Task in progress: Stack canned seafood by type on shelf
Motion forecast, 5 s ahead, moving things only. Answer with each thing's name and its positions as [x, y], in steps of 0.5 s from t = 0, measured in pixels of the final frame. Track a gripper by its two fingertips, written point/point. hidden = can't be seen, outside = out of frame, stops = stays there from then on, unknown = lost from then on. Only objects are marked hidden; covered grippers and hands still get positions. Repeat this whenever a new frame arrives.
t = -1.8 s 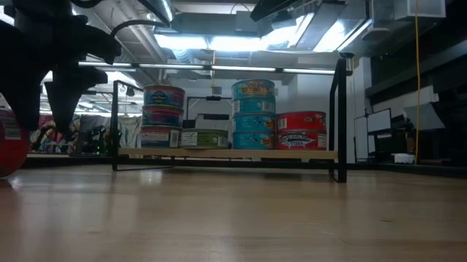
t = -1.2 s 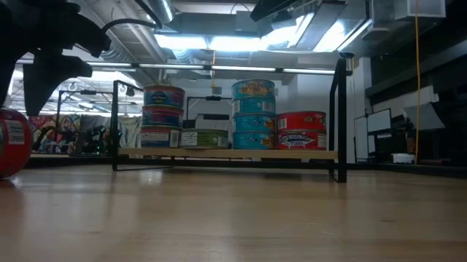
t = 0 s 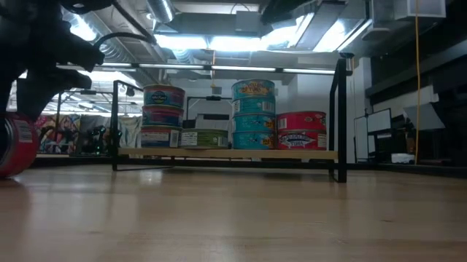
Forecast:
red tuna can: [9, 145] [45, 131] [215, 48] [287, 61] [305, 75] [306, 77] [306, 85] [307, 88] [306, 90] stops
robot's left gripper: [17, 130]/outside [59, 119]/[39, 118] [212, 31]/[205, 27] [292, 24]/[292, 37] [302, 58]/[302, 73] [302, 60]/[303, 74] [302, 69]/[303, 81] [302, 72]/[303, 85] [302, 72]/[303, 85] [302, 75]/[302, 88] [304, 71]/[304, 90]
robot's right gripper: [278, 6]/[264, 18] outside outside outside outside outside outside [320, 24]/[314, 29] [305, 51]/[305, 50] [301, 66]/[300, 62] [302, 67]/[301, 63]

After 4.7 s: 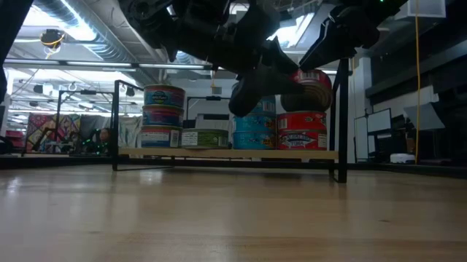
red tuna can: [306, 91] [307, 93] [310, 116] [295, 153] [286, 175] [286, 175] [286, 175] [284, 174] [284, 171] [296, 156] [312, 143]
robot's left gripper: [304, 74]/[303, 88] [305, 69]/[305, 89] [306, 68]/[306, 87] [307, 60]/[311, 74] [302, 28]/[312, 24] [290, 68]/[283, 61] [268, 128]/[252, 134] [267, 164]/[255, 175] [270, 160]/[270, 161] [293, 138]/[293, 138] [306, 121]/[306, 121]
robot's right gripper: [302, 66]/[301, 63] [302, 67]/[301, 63] [302, 67]/[301, 63] [301, 63]/[300, 60] [307, 21]/[298, 27] outside [421, 26]/[374, 43] [425, 110]/[376, 103] [390, 144]/[355, 122] [357, 151]/[332, 122] [341, 151]/[322, 121]

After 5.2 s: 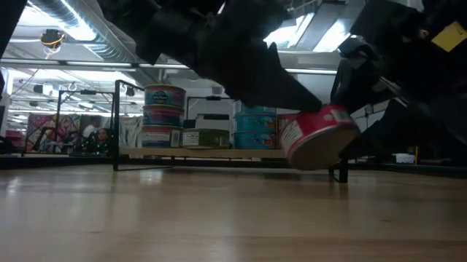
red tuna can: [320, 138] [322, 139] [314, 145] [307, 148] [305, 148] [303, 131] [300, 92] [301, 61] [298, 74] [299, 89] [302, 97]
robot's left gripper: [317, 105]/[317, 105] [319, 101]/[319, 100] [316, 97]/[319, 98] [298, 116]/[300, 126] [294, 124]/[294, 131] [294, 122]/[293, 130] [288, 79]/[286, 86] [296, 36]/[296, 50] [293, 54]/[294, 67] [296, 80]/[296, 94] [302, 87]/[300, 102]
robot's right gripper: [341, 151]/[321, 121] [333, 139]/[322, 127] [323, 140]/[314, 133] [311, 139]/[306, 134] [312, 141]/[306, 135] [325, 149]/[311, 144] [377, 107]/[350, 108] [402, 35]/[368, 43] [400, 15]/[370, 20] [395, 17]/[367, 20] [394, 16]/[366, 20]

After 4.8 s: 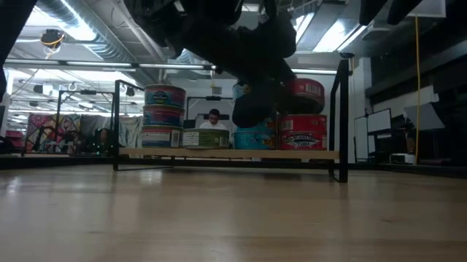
red tuna can: [301, 97] [304, 98] [302, 94] [305, 97] [303, 99] [302, 101] [303, 103] [303, 105] stops
robot's left gripper: [298, 87]/[297, 101] [303, 87]/[300, 103] [303, 77]/[303, 91] [302, 90]/[301, 104] [299, 93]/[299, 106] [299, 93]/[299, 106] [299, 95]/[298, 111] [298, 94]/[299, 113] [306, 86]/[306, 107] [301, 82]/[304, 101] [306, 63]/[311, 82]

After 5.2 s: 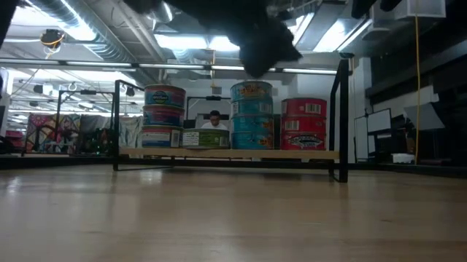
green seafood can: hidden hidden hidden hidden hidden hidden hidden hidden hidden [1, 140] [59, 132]
robot's left gripper: [290, 43]/[301, 57] [258, 4]/[275, 13] [119, 45]/[90, 27] outside outside outside outside outside outside outside [169, 55]/[164, 60]
robot's right gripper: [390, 2]/[360, 13] [382, 2]/[351, 10] [384, 2]/[351, 9] [383, 1]/[351, 9] outside outside outside [411, 41]/[392, 53] [418, 46]/[397, 62] stops

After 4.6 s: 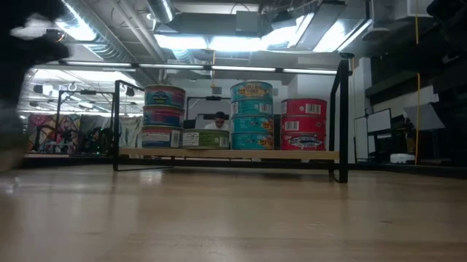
green seafood can: [1, 140] [74, 130] [146, 121] [204, 114] [203, 114] [203, 114] [204, 119] stops
robot's left gripper: outside [187, 53]/[184, 60] [209, 87]/[206, 99] [211, 102]/[206, 118] [213, 99]/[209, 121] [215, 94]/[208, 119] [225, 91]/[219, 115] [229, 87]/[224, 110] [191, 12]/[191, 17] [122, 10]/outside [136, 28]/[134, 15]
robot's right gripper: [418, 46]/[397, 62] [418, 46]/[397, 63] [418, 47]/[397, 63] [418, 47]/[397, 63] [418, 47]/[398, 63] [418, 47]/[398, 63] [418, 47]/[398, 63] [419, 47]/[398, 63] [420, 49]/[399, 65] [408, 48]/[392, 62] [398, 29]/[385, 43]

